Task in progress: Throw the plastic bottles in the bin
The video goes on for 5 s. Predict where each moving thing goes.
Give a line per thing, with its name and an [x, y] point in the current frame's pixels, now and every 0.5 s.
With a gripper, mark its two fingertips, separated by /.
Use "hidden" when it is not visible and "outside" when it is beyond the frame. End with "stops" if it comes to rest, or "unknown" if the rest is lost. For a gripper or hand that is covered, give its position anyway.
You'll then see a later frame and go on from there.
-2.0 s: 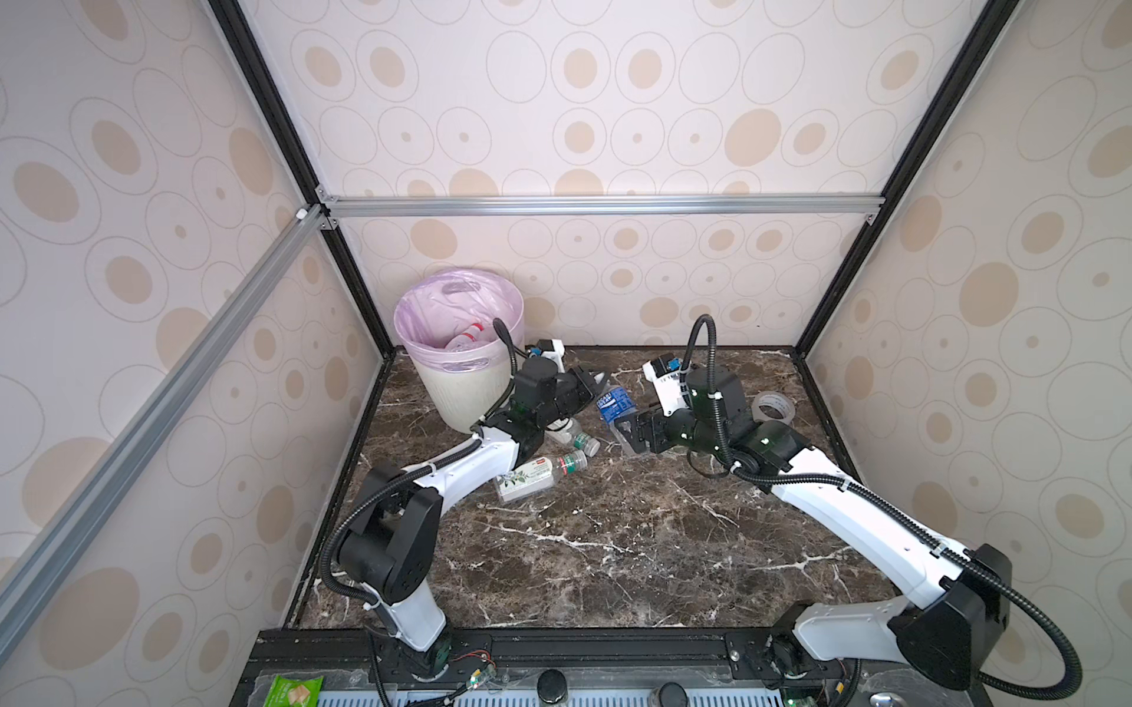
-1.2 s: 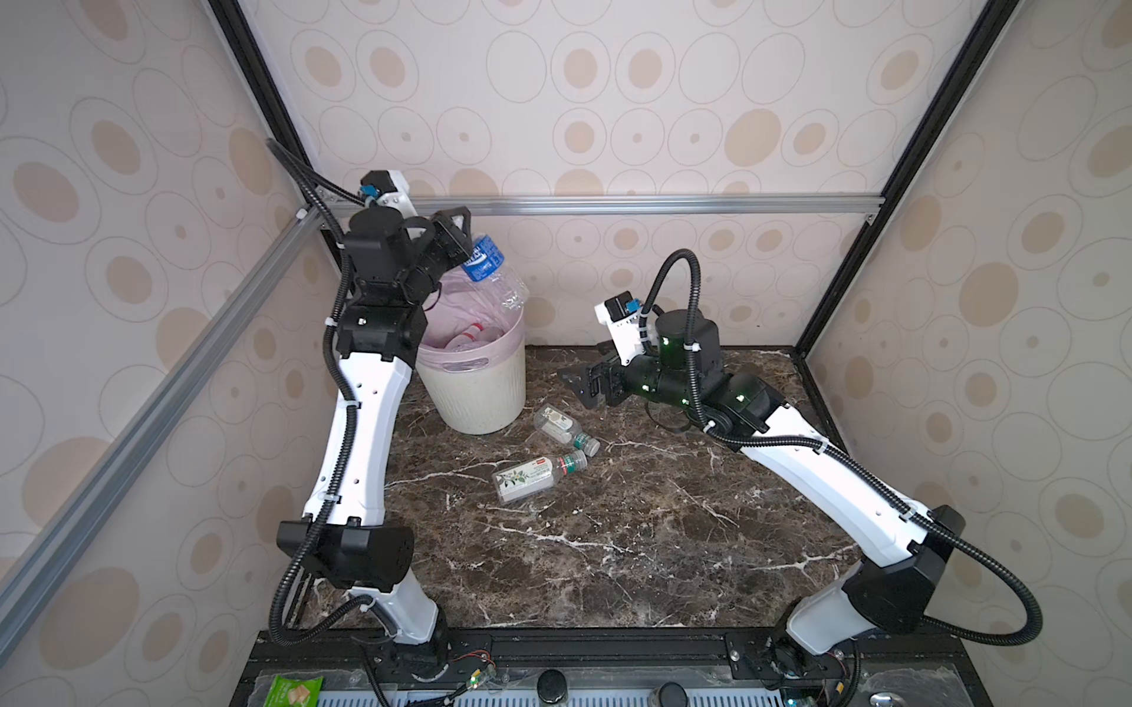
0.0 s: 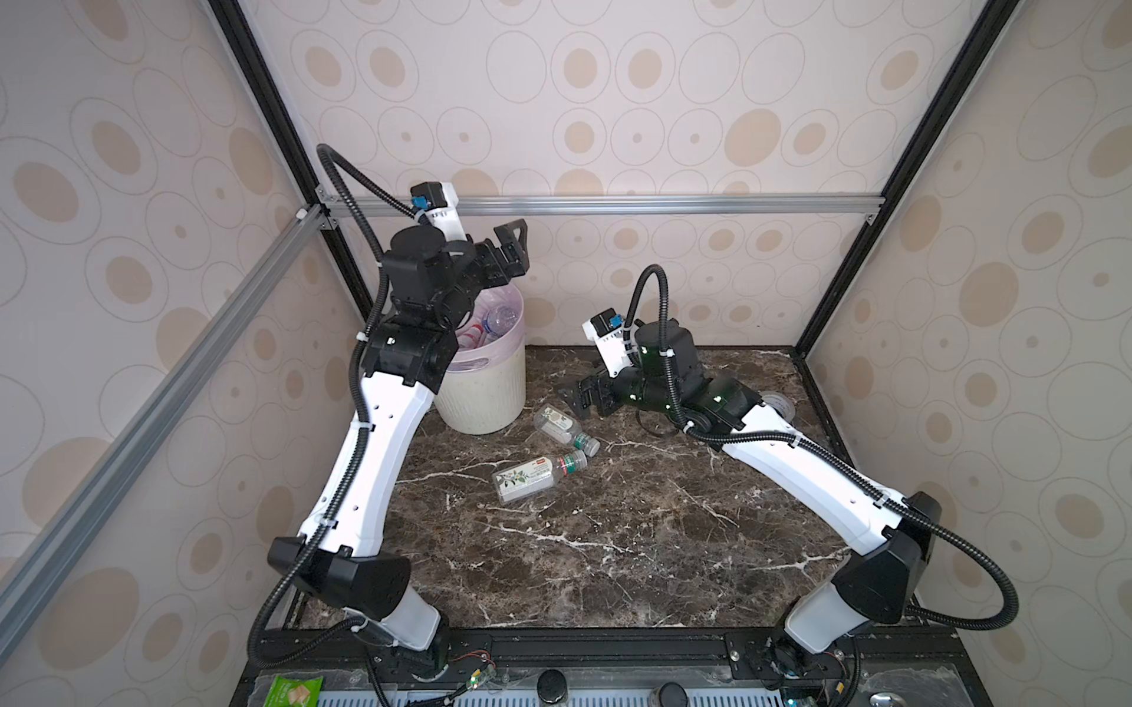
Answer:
clear bottle with green neck band: [566, 430] [566, 430] [566, 430] [566, 429] [570, 425] [590, 412] [610, 399] [610, 399] [606, 403] [591, 389] [561, 349]
robot's left gripper: [469, 238]/[520, 225] [509, 360]/[551, 347] [507, 432]/[542, 415] [513, 434]/[547, 417] [518, 436]/[550, 419] [524, 440]/[557, 424] [545, 428]/[577, 411] [568, 398]/[597, 380] [582, 396]/[606, 382] [588, 392]/[603, 383] [580, 369]/[597, 360]
robot's right gripper: [556, 385]/[593, 362] [591, 413]/[627, 395] [574, 441]/[605, 425] [570, 439]/[593, 428] [575, 444]/[591, 436] [596, 443]/[609, 438] [616, 429]/[630, 424] [619, 432]/[633, 427] [608, 438]/[621, 432] [602, 437]/[615, 432] [596, 424]/[626, 411]

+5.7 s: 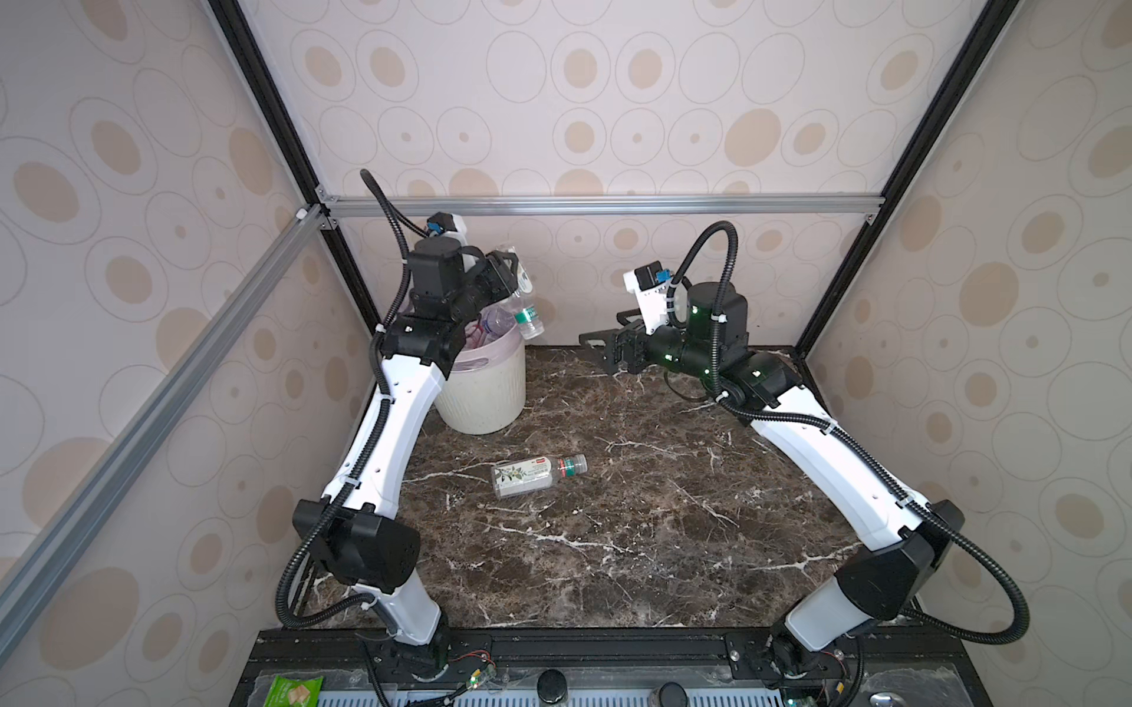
clear bottle with green neck band: [518, 293] [456, 233] [449, 331] stops
floral-label bottle with red-green band: [536, 474] [536, 474] [536, 474] [536, 474] [536, 474] [535, 474] [532, 474] [529, 474] [541, 472] [591, 440] [582, 438]
robot's left gripper: [491, 268]/[513, 258] [429, 216]/[459, 209] [414, 243]/[464, 230] [430, 245]/[482, 228] [484, 352]/[521, 334] [491, 385]/[525, 365] [490, 414]/[521, 392] [489, 414]/[521, 392] [485, 416]/[517, 393] [520, 411]/[556, 393] [537, 399]/[573, 381]
robot's right gripper: [581, 337]/[617, 315] [560, 325]/[593, 301] [550, 334]/[582, 312] [552, 336]/[585, 316] [565, 401]/[596, 382] [547, 457]/[572, 431] [530, 489]/[550, 457] [529, 486]/[550, 455] [550, 493]/[563, 474] [594, 456]/[610, 446] [592, 428]/[616, 416]

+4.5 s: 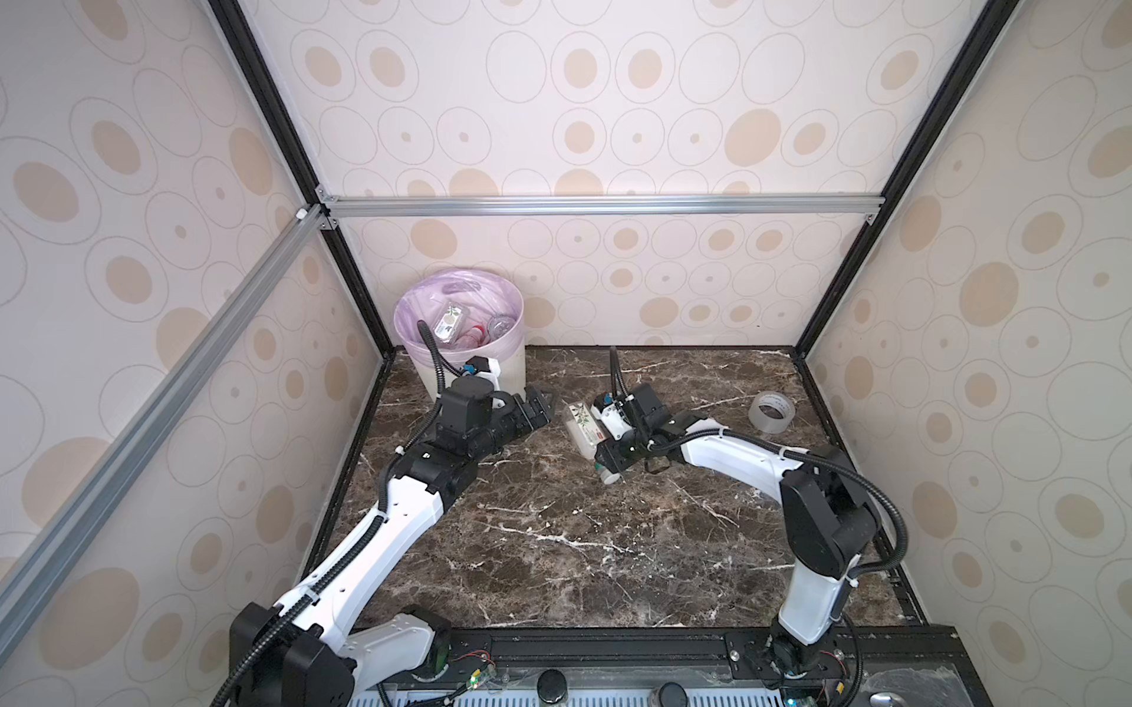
floral-label bottle with red-green band: [591, 440] [582, 438] [581, 441] [578, 435] [579, 434] [580, 433] [586, 405] [593, 371] [594, 364] [594, 363] [576, 338]
robot's left gripper: [520, 411]/[556, 393] [537, 399]/[573, 381] [531, 400]/[567, 383] [531, 405]/[567, 388] [530, 412]/[566, 395] [518, 414]/[553, 395] [519, 422]/[553, 402] [539, 428]/[572, 412] [571, 409]/[600, 397] [587, 405]/[602, 401] [582, 400]/[598, 395]
robot's right gripper: [594, 456]/[610, 446] [592, 428]/[616, 416] [580, 423]/[613, 421] [576, 419]/[610, 419] [564, 417]/[598, 418] [559, 427]/[590, 427] [569, 423]/[586, 423] [585, 358]/[602, 363] [582, 358]/[598, 365] [581, 356]/[597, 363] [586, 342]/[614, 357]

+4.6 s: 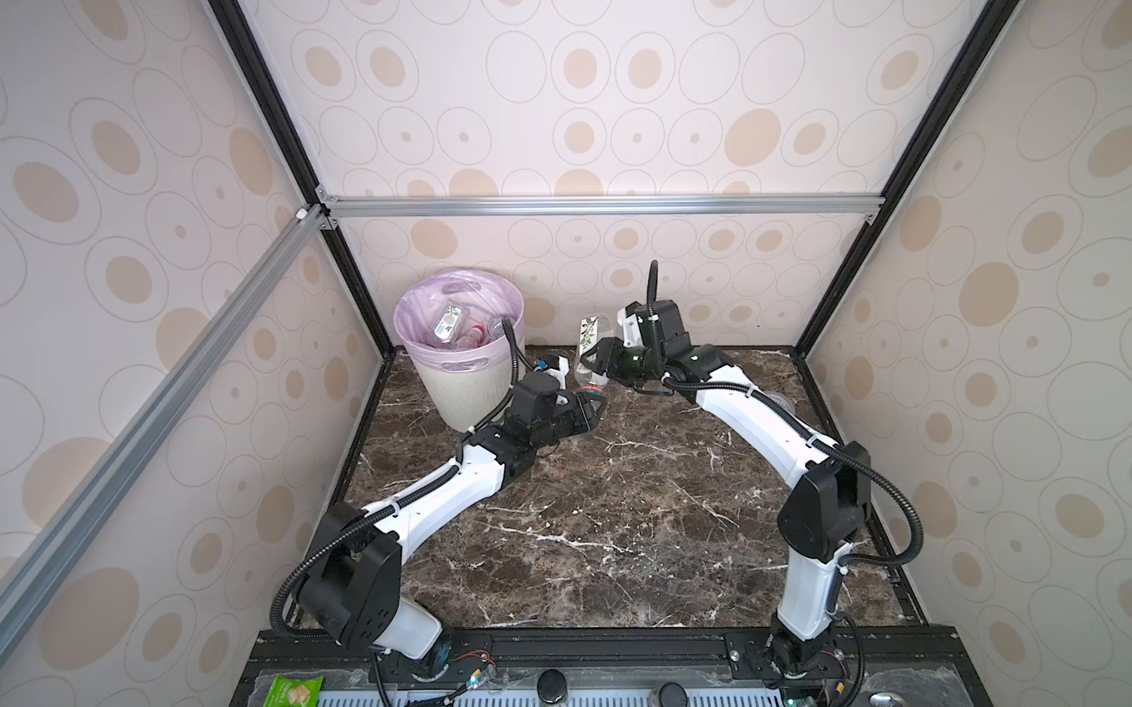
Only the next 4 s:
floral-label bottle with red-green band: [594, 362] [572, 332] [417, 170] [465, 296] [475, 319] stops
robot's left gripper: [587, 405]/[603, 400] [579, 398]/[595, 393] [439, 245]/[461, 236] [449, 307]/[493, 290] [424, 292]/[477, 282] [413, 411]/[464, 403] [408, 460]/[454, 448] [415, 469]/[462, 461] [414, 445]/[460, 436]
robot's right gripper: [582, 356]/[598, 363] [590, 336]/[620, 351] [611, 320]/[642, 334] [610, 328]/[641, 341] [620, 343]/[655, 353] [690, 395]/[736, 400] [710, 440]/[756, 439] [713, 445]/[758, 443] [740, 442]/[785, 449]

